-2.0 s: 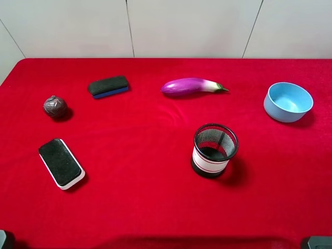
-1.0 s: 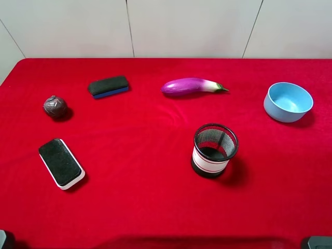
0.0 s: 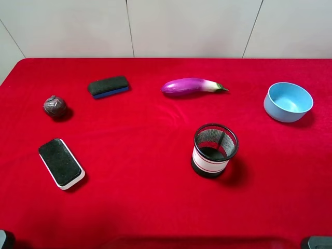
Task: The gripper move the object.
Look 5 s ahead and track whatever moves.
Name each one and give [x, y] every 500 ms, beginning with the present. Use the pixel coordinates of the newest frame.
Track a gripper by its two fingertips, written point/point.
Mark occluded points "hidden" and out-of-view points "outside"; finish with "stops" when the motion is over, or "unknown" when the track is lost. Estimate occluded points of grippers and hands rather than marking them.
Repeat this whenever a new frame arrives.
dark purple round fruit: [55, 106] [55, 106] [55, 106] [55, 106] [55, 106] [55, 106] [55, 106] [55, 106] [53, 107] [51, 106] [47, 101]
black robot gripper: outside [0, 86]/[3, 96] [0, 89]/[14, 99] [0, 95]/[33, 104] [3, 104]/[49, 107] [15, 101]/[57, 103] [26, 107]/[65, 110] [34, 113]/[70, 114] [40, 115]/[67, 116] [42, 114]/[64, 115] [37, 109]/[61, 110]

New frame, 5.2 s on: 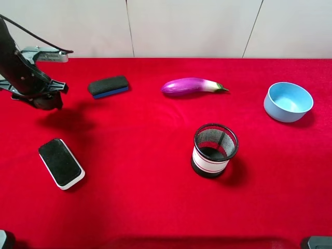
dark purple round fruit: [45, 99] [40, 96] [45, 98] [79, 107] [105, 118] [132, 131] [150, 134] [161, 129] [166, 131] [167, 136] [167, 139]
black robot gripper: [35, 107]/[60, 108] [30, 105]/[55, 105] [36, 108]/[62, 109] [69, 114]/[94, 119] [96, 124]/[118, 132] [125, 135]/[143, 146] [143, 135]/[161, 148] [153, 129]/[171, 142] [158, 130]/[176, 143] [159, 135]/[176, 147] [160, 138]/[177, 150]

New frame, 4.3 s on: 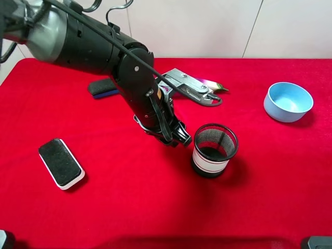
dark purple round fruit: [167, 134] [167, 138] [167, 141] [168, 143] [168, 145] stops
black robot gripper: [159, 133]/[176, 146] [160, 137]/[177, 149] [160, 140]/[177, 152] [158, 139]/[178, 153] [154, 137]/[179, 153] [150, 135]/[179, 154] [142, 125]/[174, 148] [130, 104]/[171, 130] [104, 79]/[159, 110] [38, 59]/[105, 100] [0, 62]/[30, 108]

